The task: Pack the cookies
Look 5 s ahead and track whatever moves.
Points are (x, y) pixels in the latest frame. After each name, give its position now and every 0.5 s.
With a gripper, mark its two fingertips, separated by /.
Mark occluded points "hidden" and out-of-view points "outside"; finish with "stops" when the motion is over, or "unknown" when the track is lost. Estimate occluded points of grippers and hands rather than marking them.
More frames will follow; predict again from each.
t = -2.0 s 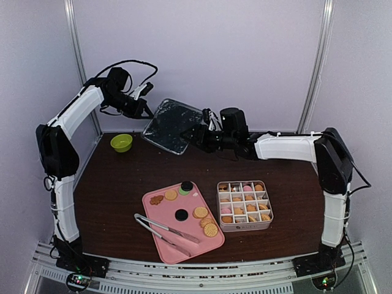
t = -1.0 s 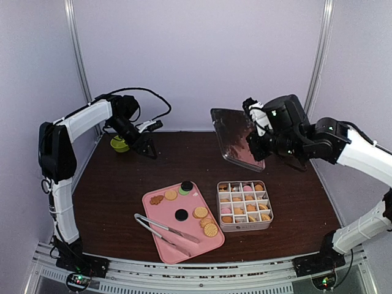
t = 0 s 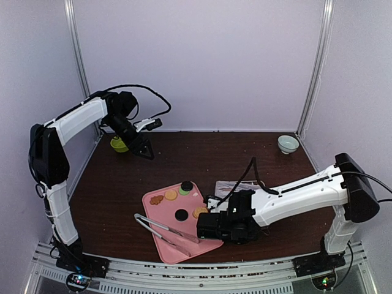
tin lid with bunny picture: (241, 200) (241, 202) (242, 201) (245, 205) (246, 212) (247, 218) (245, 219) (243, 220) (241, 220) (239, 221) (237, 219)
cookie tin with compartments: (244, 206) (244, 206) (244, 206) (246, 210) (248, 217) (249, 222) (249, 222) (249, 222) (249, 222) (248, 222) (244, 221)
robot's left gripper: (146, 153)/(153, 159) (146, 153)/(153, 160) (152, 157)/(159, 165) (158, 163)/(163, 171) (159, 162)/(164, 171) (160, 162)/(165, 170) (170, 172)/(173, 182) (191, 187)/(192, 198) (201, 193)/(201, 205) (205, 199)/(205, 211) (206, 199)/(206, 211)
robot's right gripper: (242, 198)/(243, 191) (240, 219)/(243, 201) (240, 221)/(245, 202) (238, 226)/(247, 203) (236, 236)/(246, 208) (236, 241)/(247, 213) (244, 223)/(263, 206) (262, 222)/(284, 219) (257, 219)/(276, 223) (256, 220)/(274, 225) (250, 218)/(266, 225)

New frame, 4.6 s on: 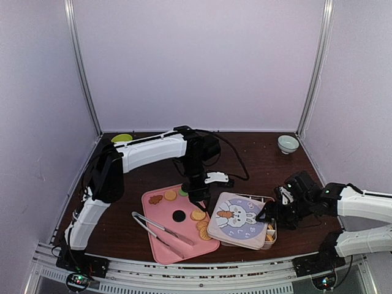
tin lid with bunny picture: (239, 221) (236, 219) (233, 217) (230, 216) (229, 216) (229, 216) (229, 215) (231, 214) stops
cookie tin with compartments: (248, 222) (243, 221) (237, 220) (232, 219) stops
pink tray with cookies: (180, 223) (177, 223) (173, 224) (170, 224) stops
metal tongs: (161, 233) (157, 233) (154, 233) (150, 232) stops
robot's left gripper: (206, 199)/(206, 211) (204, 198)/(204, 210) (202, 193)/(203, 205) (198, 191)/(200, 203) (190, 188)/(191, 201) (196, 196)/(196, 209) (203, 198)/(203, 211) (206, 196)/(206, 209) stops
robot's right gripper: (256, 219)/(272, 225) (248, 217)/(263, 224) (241, 211)/(256, 219) (242, 206)/(259, 213) (247, 220)/(265, 224) (245, 228)/(264, 230) (243, 227)/(262, 230) (245, 225)/(264, 228) (252, 221)/(267, 224) (254, 219)/(265, 221) (255, 218)/(265, 220)

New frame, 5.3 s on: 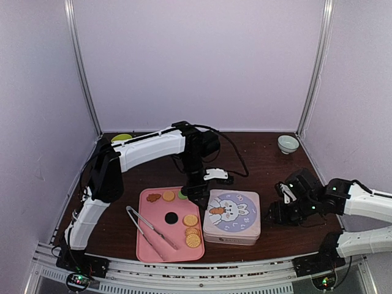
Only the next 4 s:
tin lid with bunny picture: (232, 213) (232, 213) (230, 213) (223, 211) (219, 209) stops
cookie tin with compartments: (232, 219) (232, 219) (229, 218) (223, 216) (219, 215) stops
pink tray with cookies: (170, 224) (170, 224) (168, 224) (163, 225) (159, 225) stops
metal tongs: (150, 232) (150, 232) (149, 232) (143, 230) (139, 228) stops
robot's left gripper: (205, 195)/(205, 210) (205, 195)/(205, 210) (206, 194)/(205, 209) (206, 194)/(205, 209) (196, 181)/(198, 197) (148, 128)/(159, 142) (103, 162)/(119, 169) (98, 153)/(117, 158) (85, 158)/(106, 161)
robot's right gripper: (262, 220)/(275, 222) (255, 227)/(264, 227) (257, 226)/(261, 226) (249, 223)/(251, 223) (242, 208)/(262, 209) (266, 158)/(291, 161) (296, 159)/(319, 162) (307, 158)/(329, 165) (299, 157)/(321, 160)

